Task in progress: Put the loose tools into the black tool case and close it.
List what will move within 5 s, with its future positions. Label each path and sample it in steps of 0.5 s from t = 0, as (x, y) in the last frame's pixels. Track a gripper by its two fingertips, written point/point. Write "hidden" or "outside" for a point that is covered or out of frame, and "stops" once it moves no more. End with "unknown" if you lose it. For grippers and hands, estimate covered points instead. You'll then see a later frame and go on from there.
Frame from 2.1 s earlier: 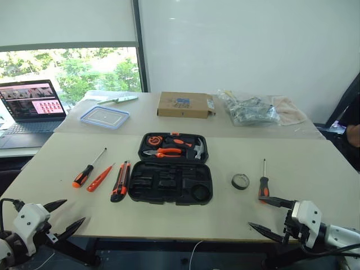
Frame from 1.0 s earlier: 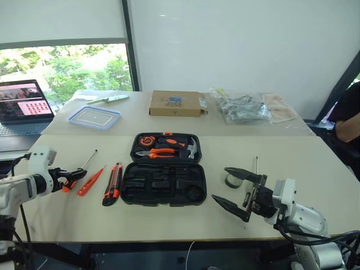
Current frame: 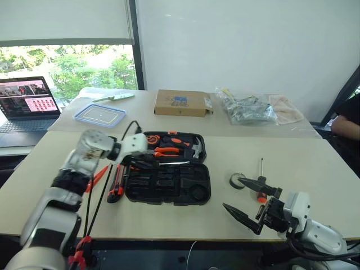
black and orange screwdriver: (262, 183) (265, 184) (265, 184) (264, 184) (265, 184) (265, 184) (263, 183) (266, 183) (259, 175) (204, 155) (183, 172)
left gripper: (154, 163)/(156, 167) (157, 163)/(158, 166) (161, 161)/(162, 165) (172, 156)/(171, 160) (168, 163)/(167, 166) (160, 166)/(160, 172) (127, 167)/(134, 188) (130, 167)/(137, 189) (134, 165)/(141, 189) (125, 170)/(134, 191) (116, 178)/(125, 198)
right gripper: (237, 179)/(223, 204) (239, 181)/(223, 205) (239, 183)/(223, 207) (239, 182)/(222, 206) (240, 181)/(223, 204) (258, 190)/(238, 210) (309, 215)/(281, 224) (285, 179)/(265, 182) (258, 174)/(254, 178) (200, 154)/(201, 160) (183, 169)/(181, 172)

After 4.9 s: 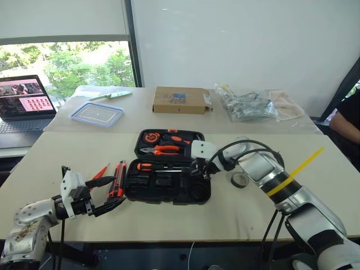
black and orange screwdriver: (160, 167) (154, 168) (154, 168) (153, 168) (152, 168) (152, 168) (152, 168) (152, 168) (158, 167) stops
black and orange screwdriver: (184, 172) (178, 173) (175, 173) (175, 175) (174, 175) (174, 175) (174, 175) (174, 175) (179, 174) stops
orange voltage tester pen: (96, 179) (90, 181) (89, 182) (88, 182) (88, 182) (87, 183) (88, 182) (86, 184) (95, 179) (93, 180) (96, 179)
orange and black utility knife: (117, 183) (112, 184) (111, 184) (111, 185) (110, 185) (110, 186) (110, 185) (109, 186) (117, 182) (115, 183) (114, 183)
black tape roll: (240, 180) (233, 178) stops
black tool case: (168, 168) (163, 168) (162, 168) (161, 169) (161, 170) (160, 170) (160, 170) (160, 170) (166, 169) stops
left gripper: (116, 178)/(126, 197) (114, 179)/(124, 200) (113, 180)/(124, 200) (112, 179)/(124, 199) (112, 181)/(123, 200) (110, 183)/(122, 202) (108, 183)/(120, 201) (82, 185)/(99, 201) (34, 208)/(57, 213) (76, 175)/(94, 180) (96, 177)/(99, 180)
right gripper: (185, 169)/(184, 172) (176, 169)/(174, 173) (173, 169)/(172, 173) (175, 157)/(173, 175) (171, 164)/(169, 175) (168, 170)/(166, 174) (168, 170)/(166, 174) (172, 146)/(169, 161) (219, 162)/(210, 187) (212, 157)/(203, 185) (213, 155)/(204, 184)

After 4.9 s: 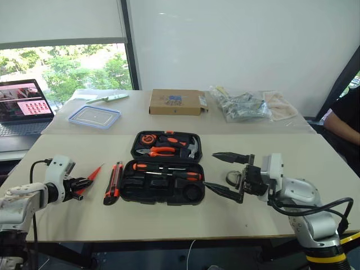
orange voltage tester pen: (89, 181) (137, 166) (154, 175) (154, 176) stops
left gripper: (90, 179)/(93, 182) (132, 163)/(134, 171) (146, 173)/(148, 178) (147, 174)/(149, 179) (147, 175)/(148, 180) (151, 170)/(151, 182) (154, 167)/(152, 172) (155, 172)/(154, 176) (156, 176)/(155, 179) (156, 175)/(154, 178) (156, 174)/(153, 177)
right gripper: (211, 155)/(202, 183) (219, 160)/(211, 189) (220, 163)/(211, 191) (220, 163)/(211, 190) (218, 163)/(209, 191) (217, 163)/(208, 190) (215, 163)/(206, 189) (215, 163)/(206, 189) (215, 164)/(206, 190) stops

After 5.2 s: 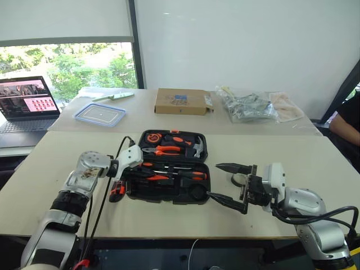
orange and black utility knife: (119, 182) (114, 184) (123, 179) (121, 180) (119, 181) (114, 182) (100, 183) (102, 182) (143, 182) (153, 189) (157, 189)
left gripper: (156, 173)/(153, 176) (117, 161)/(127, 174) (54, 192)/(76, 200) (82, 179)/(100, 185) (103, 176)/(116, 181) (118, 176)/(122, 179) (103, 176)/(107, 180) (103, 174)/(108, 180) (146, 173)/(147, 185) (155, 181)/(155, 192) (160, 173)/(159, 185)
right gripper: (215, 165)/(206, 192) (217, 165)/(208, 193) (218, 172)/(211, 201) (218, 171)/(211, 199) (218, 169)/(210, 197) (218, 167)/(210, 196) (217, 167)/(209, 196) (217, 168)/(209, 196) (218, 168)/(209, 197) (221, 170)/(211, 198) (221, 169)/(211, 197)

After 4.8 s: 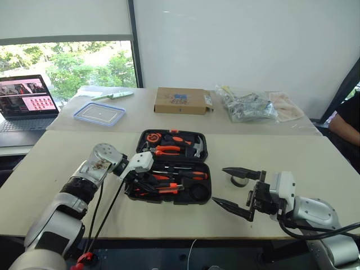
black tape roll: (240, 179) (240, 179) (240, 179) (240, 179) (240, 179) (240, 179) (240, 179) (240, 180) (238, 179) (243, 177) (227, 177)
left gripper: (157, 182)/(157, 193) (163, 163)/(161, 177) (163, 172)/(161, 178) (164, 178)/(163, 181) (173, 179)/(171, 182) (169, 178)/(168, 181) (170, 180)/(168, 183) (170, 180)/(169, 184) (140, 175)/(140, 194) (133, 175)/(135, 199) (133, 177)/(137, 200)
right gripper: (222, 169)/(211, 197) (221, 168)/(211, 197) (219, 169)/(209, 196) (219, 170)/(209, 197) (219, 170)/(208, 197) (219, 170)/(208, 198) (220, 171)/(209, 197) (234, 175)/(223, 201) (263, 186)/(251, 209) (250, 179)/(242, 198) (226, 179)/(222, 187)

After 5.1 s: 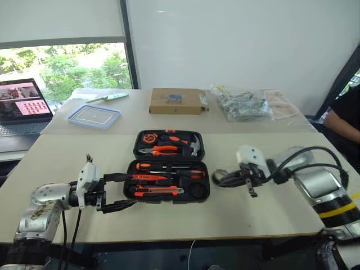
black and orange screwdriver: (159, 167) (160, 167) (160, 167) (160, 167) (159, 167) (166, 179) (166, 190) (166, 190) (165, 190) (165, 179) (165, 177)
black and orange screwdriver: (181, 174) (183, 173) (183, 173) (183, 173) (181, 173) (190, 187) (191, 199) (191, 199) (190, 199) (189, 185) (189, 184)
orange voltage tester pen: (151, 177) (152, 177) (152, 177) (152, 177) (150, 178) (157, 192) (157, 204) (157, 204) (156, 203) (157, 190) (157, 189)
orange and black utility knife: (156, 191) (157, 191) (158, 190) (158, 190) (156, 191) (164, 208) (163, 221) (164, 222) (162, 221) (164, 204) (164, 204)
black tape roll: (220, 177) (200, 188) (199, 189) (199, 190) (197, 190) (209, 207) (211, 222) (212, 222) (211, 221) (209, 203) (209, 202)
black tool case: (168, 168) (169, 168) (169, 168) (169, 168) (167, 168) (177, 181) (177, 192) (177, 193) (176, 192) (176, 177) (177, 169)
left gripper: (132, 177)/(137, 201) (136, 180)/(138, 205) (125, 171)/(132, 192) (113, 152)/(123, 162) (130, 161)/(132, 164) (141, 171)/(141, 175) (124, 180)/(126, 182) (138, 167)/(138, 169) (141, 167)/(141, 169) (142, 158)/(142, 161) (134, 155)/(136, 158)
right gripper: (220, 180)/(218, 184) (200, 189)/(197, 197) (209, 177)/(208, 189) (220, 168)/(218, 176) (204, 159)/(204, 162) (212, 170)/(212, 173) (223, 183)/(221, 188) (218, 168)/(218, 170) (211, 169)/(210, 172) (208, 157)/(208, 160) (217, 156)/(217, 159)

